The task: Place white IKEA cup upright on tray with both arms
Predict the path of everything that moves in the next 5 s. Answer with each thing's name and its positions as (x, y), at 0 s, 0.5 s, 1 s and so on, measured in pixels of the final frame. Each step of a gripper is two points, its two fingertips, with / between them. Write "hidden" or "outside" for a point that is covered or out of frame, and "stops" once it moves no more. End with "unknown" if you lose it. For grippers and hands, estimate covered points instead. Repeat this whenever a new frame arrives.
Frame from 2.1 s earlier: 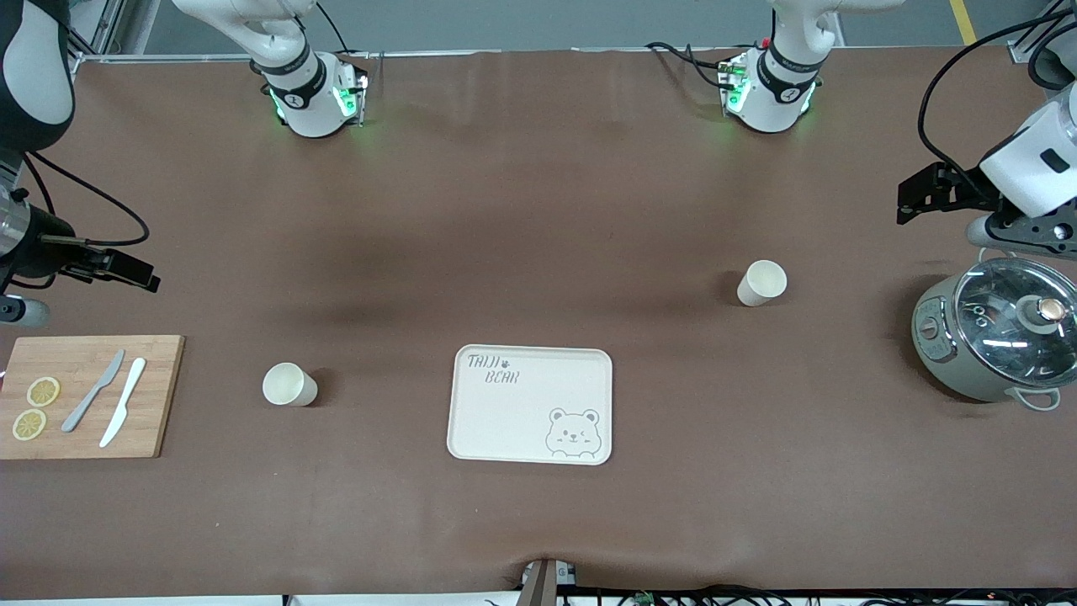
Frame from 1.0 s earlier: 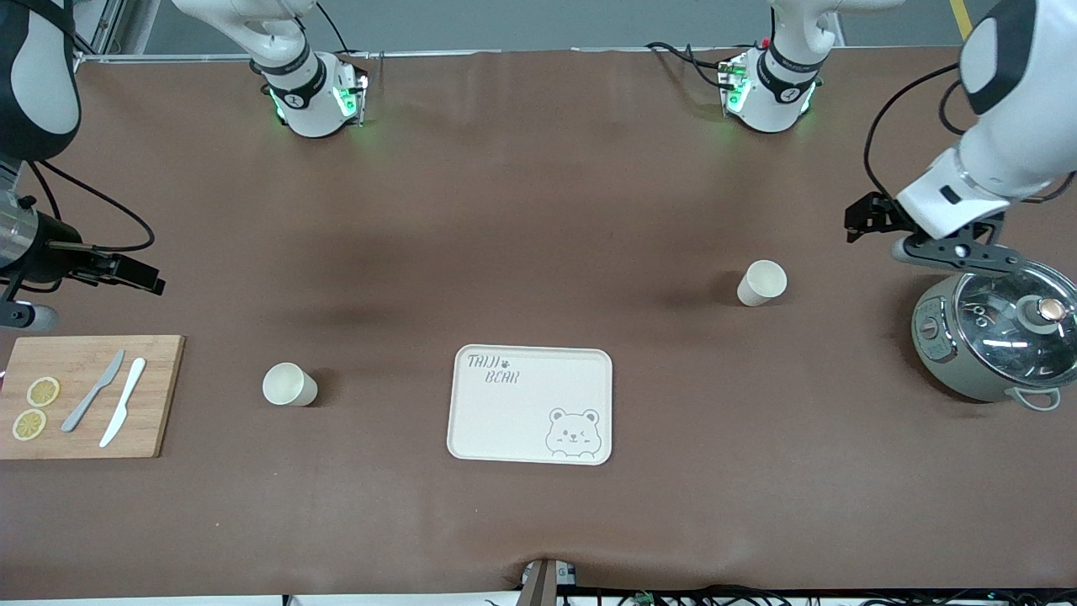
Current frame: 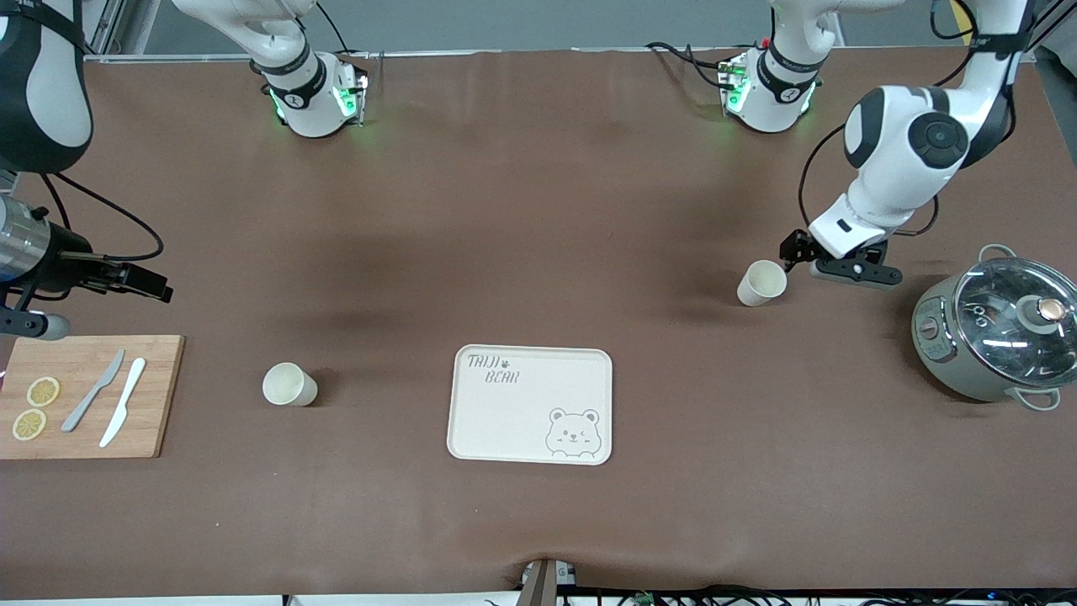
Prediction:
white cup: (761, 283) (761, 283) (761, 283) (761, 283) (754, 284) (744, 296) (701, 318) (633, 336) (598, 350) (583, 368) (574, 380)
robot's left gripper: (789, 269)/(838, 277) (769, 284)/(814, 291) (763, 285)/(807, 291) (756, 286)/(791, 289) (765, 288)/(768, 288) (769, 307)/(770, 307) (718, 323)/(720, 322) (645, 337)/(647, 336) (609, 357)/(611, 356) (597, 373)/(599, 372) (589, 383)/(591, 382)
robot's right gripper: (111, 288)/(168, 296) (124, 303)/(182, 309) (138, 323)/(194, 329) (154, 344)/(208, 349) (180, 370)/(232, 375) (192, 387)/(244, 387) (204, 390)/(254, 387) (215, 391)/(263, 385) (222, 391)/(270, 384) (226, 392)/(274, 383) (236, 395)/(282, 387)

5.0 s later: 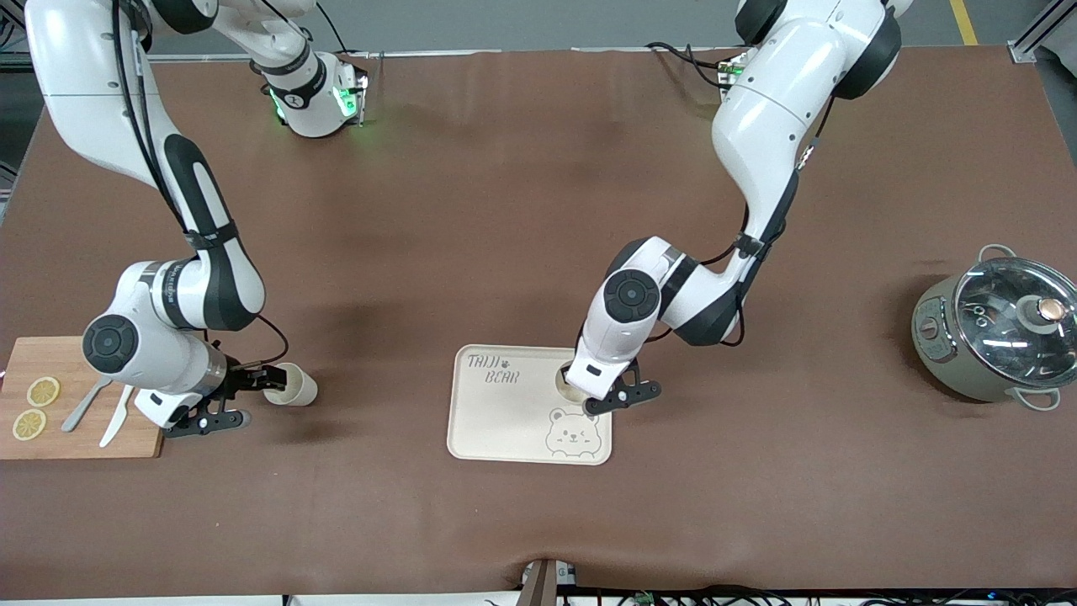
white cup: (289, 385) (289, 385) (289, 385) (289, 385) (289, 385) (290, 385) (291, 385) (292, 386) (301, 387) (354, 384) (410, 380)
robot's left gripper: (589, 383)/(591, 382) (588, 384)/(589, 384) (587, 383)/(589, 383) (569, 380)/(598, 370) (596, 362)/(642, 343) (693, 350)/(747, 332) (802, 354)/(861, 339) (836, 329)/(900, 320) (895, 283)/(964, 279) (913, 231)/(984, 231) (921, 192)/(994, 197)
robot's right gripper: (236, 395)/(282, 387) (240, 395)/(286, 386) (245, 397)/(290, 388) (249, 397)/(294, 388) (254, 396)/(293, 388) (271, 394)/(285, 391) (278, 393)/(281, 393) (279, 393)/(281, 393) (288, 392)/(290, 392) (334, 391)/(336, 391) (397, 380)/(400, 380)

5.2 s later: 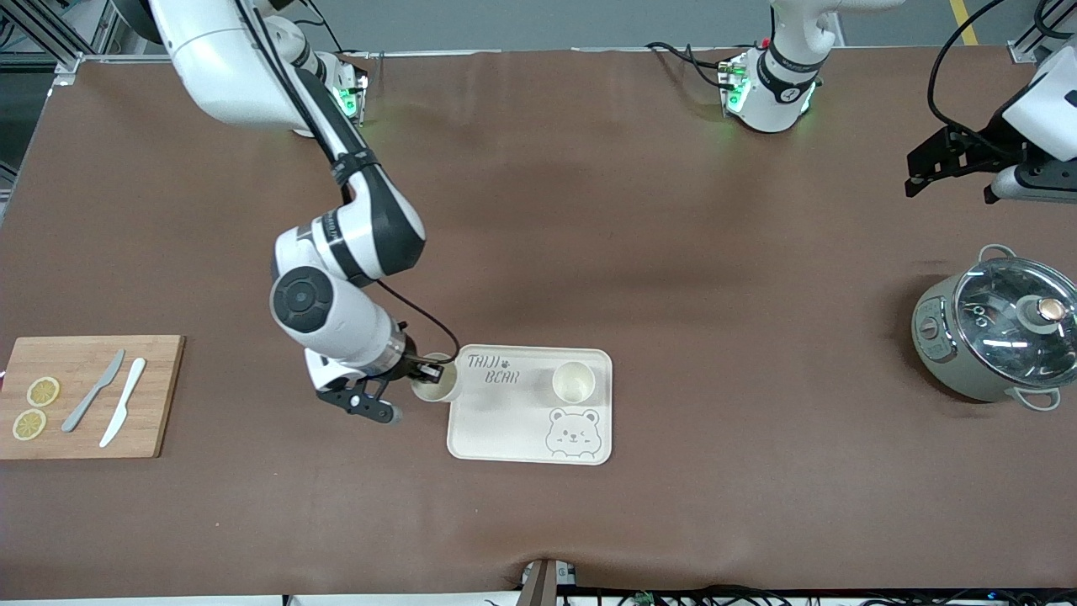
white cup: (434, 379) (469, 385) (488, 390) (494, 393) stops
robot's left gripper: (910, 192)/(983, 198) (898, 201)/(972, 206) (876, 225)/(949, 232) (877, 226)/(950, 233) (870, 223)/(941, 233) (870, 223)/(941, 235) (877, 225)/(949, 236) stops
robot's right gripper: (423, 375)/(426, 375) (466, 381)/(468, 381) (481, 387)/(482, 387) (484, 391)/(486, 391) (488, 391)/(490, 392) (488, 391)/(490, 392) (473, 387)/(501, 397) (461, 387)/(503, 401) (452, 374)/(497, 389) (368, 322)/(423, 334) (261, 266)/(319, 271)

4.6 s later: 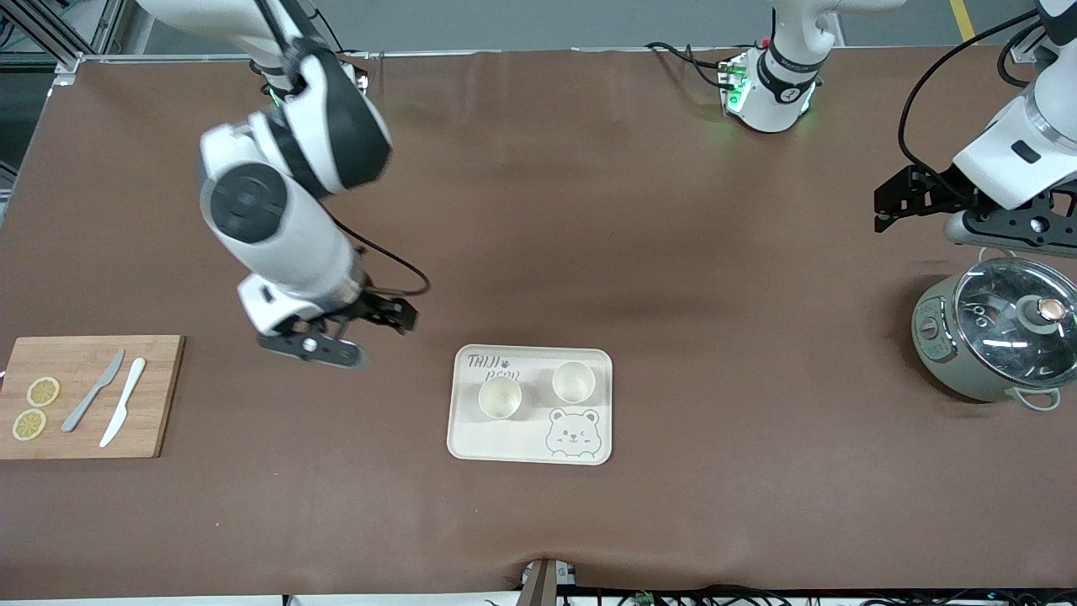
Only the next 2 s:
robot's right gripper: (343, 313)/(400, 323) (237, 262)/(295, 266) (113, 263)/(172, 262) (107, 281)/(166, 282) (110, 284)/(169, 285)

